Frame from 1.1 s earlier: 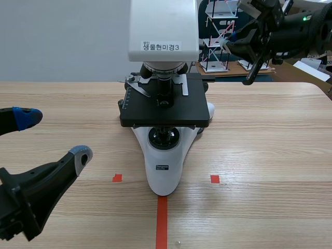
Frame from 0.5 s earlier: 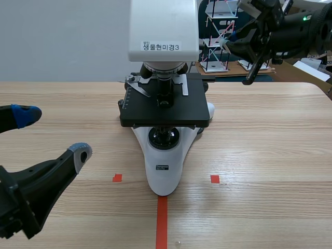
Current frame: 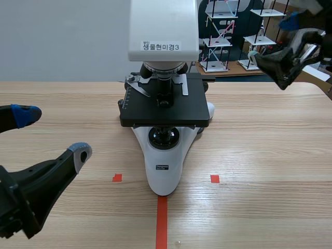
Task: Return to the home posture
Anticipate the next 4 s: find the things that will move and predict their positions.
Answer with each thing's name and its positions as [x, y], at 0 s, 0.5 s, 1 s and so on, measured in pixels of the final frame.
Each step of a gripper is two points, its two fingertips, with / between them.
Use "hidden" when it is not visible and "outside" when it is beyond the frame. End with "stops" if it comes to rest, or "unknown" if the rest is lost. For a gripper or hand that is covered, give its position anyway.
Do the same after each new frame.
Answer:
robot's right gripper: [258, 55]/[287, 26] [271, 120]/[304, 91] [265, 151]/[304, 128] [260, 146]/[304, 124] [260, 150]/[303, 126] stops

